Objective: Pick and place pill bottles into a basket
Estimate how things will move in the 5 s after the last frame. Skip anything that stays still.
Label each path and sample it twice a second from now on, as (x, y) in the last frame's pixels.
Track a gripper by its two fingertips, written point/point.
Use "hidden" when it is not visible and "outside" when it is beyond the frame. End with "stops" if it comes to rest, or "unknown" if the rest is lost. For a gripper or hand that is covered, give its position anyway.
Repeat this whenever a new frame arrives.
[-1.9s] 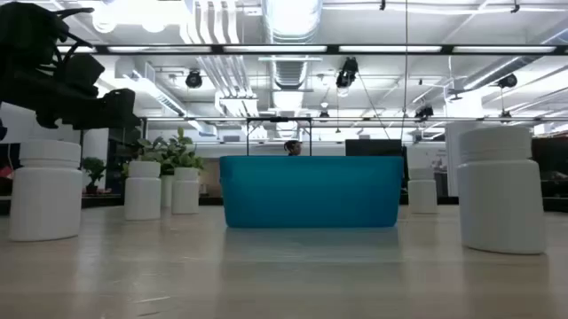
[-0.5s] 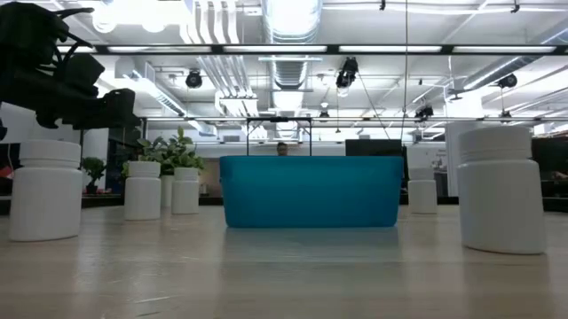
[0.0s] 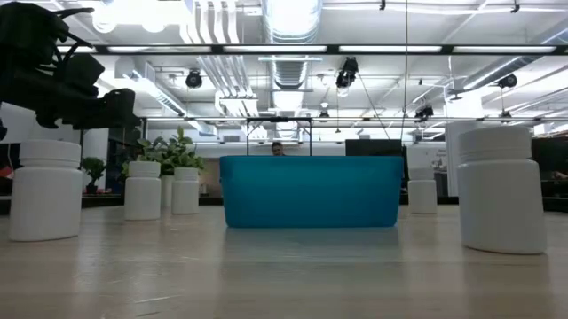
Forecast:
robot's left gripper: (120, 121)/(136, 122) (120, 121)/(136, 122) (120, 121)/(136, 122) (120, 121)/(136, 122) (120, 121)/(136, 122) (120, 121)/(136, 122) (120, 121)/(136, 122) (154, 120)/(160, 118) (163, 70)/(155, 59) (163, 76)/(155, 66) (162, 70)/(154, 61)

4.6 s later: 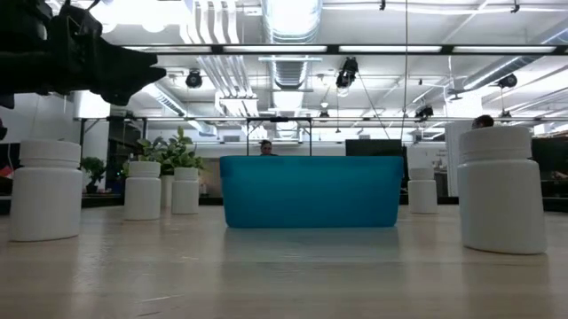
robot's right gripper: outside outside outside outside/(434, 0) (471, 16)/(436, 40) (499, 78)/(460, 97) (515, 137)/(474, 147) (491, 145)/(455, 154) (489, 160)/(453, 166) (486, 164)/(451, 170) (497, 171)/(464, 177)

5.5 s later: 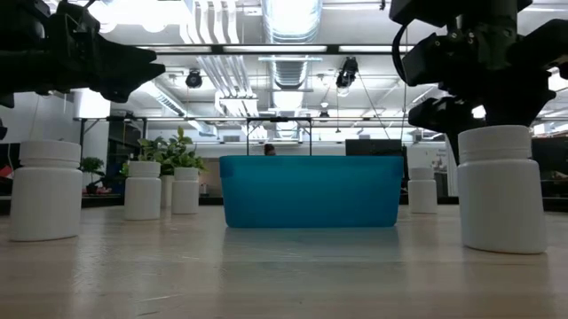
white pill bottle: hidden (460, 133) (436, 107) (394, 104) (353, 124) (354, 148) (355, 171) hidden hidden hidden hidden
robot's right gripper: (490, 169)/(468, 174) (472, 136)/(452, 144) (444, 85)/(428, 96) (388, 86)/(379, 93) (355, 113)/(347, 116) (353, 136)/(344, 139) (355, 160)/(346, 161) (363, 175)/(353, 175) (361, 172)/(350, 172) (357, 159)/(347, 160) (347, 128)/(340, 132)

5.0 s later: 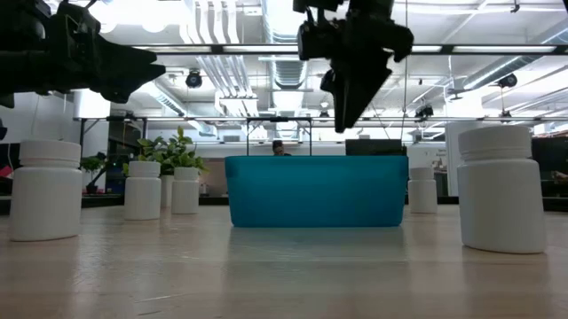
white pill bottle: (422, 191) (422, 191) (422, 191) (422, 191) (422, 191) (422, 191) (422, 191) (422, 191) (422, 191) (422, 191) (417, 175)
robot's right gripper: (347, 128)/(340, 132) (350, 94)/(348, 100) (377, 98)/(379, 104) (378, 108)/(379, 115) (416, 116)/(407, 127) (419, 140)/(412, 146) (416, 155)/(408, 160) (417, 170)/(409, 173) (420, 179)/(413, 182) (416, 180)/(413, 182) (415, 170)/(413, 173)

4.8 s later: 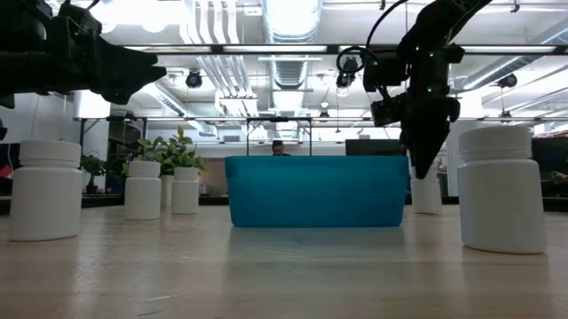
white pill bottle: (426, 190) (405, 152) (395, 122) (384, 92) (381, 123) (378, 153) (375, 177) hidden hidden hidden hidden
robot's right gripper: (418, 178)/(416, 181) (399, 141)/(398, 146) (381, 96)/(379, 102) (381, 76)/(376, 86) (364, 107)/(358, 114) (359, 134)/(353, 139) (374, 164)/(367, 166) (369, 164)/(362, 166) (377, 164)/(368, 167) (380, 160)/(368, 165) (379, 139)/(368, 147)

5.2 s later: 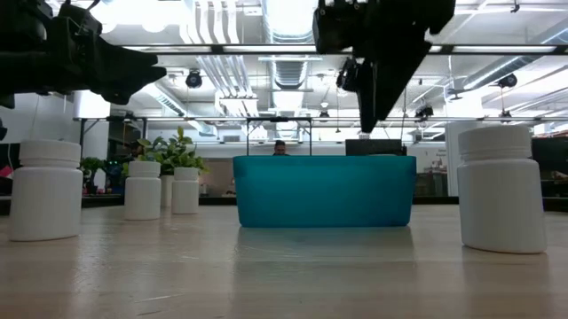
white pill bottle: (501, 190) (501, 190) (501, 190) (501, 190) (501, 190) (501, 190) (501, 190) (503, 190) (488, 176) (423, 144) (359, 111)
robot's right gripper: (379, 120)/(367, 132) (393, 84)/(384, 107) (481, 28)/(440, 71) (530, 49)/(461, 83) (522, 69)/(448, 99) (532, 133)/(455, 148) (536, 151)/(459, 162) (520, 161)/(468, 167) (500, 146)/(457, 154) (422, 78)/(396, 93) (351, 63)/(340, 76)

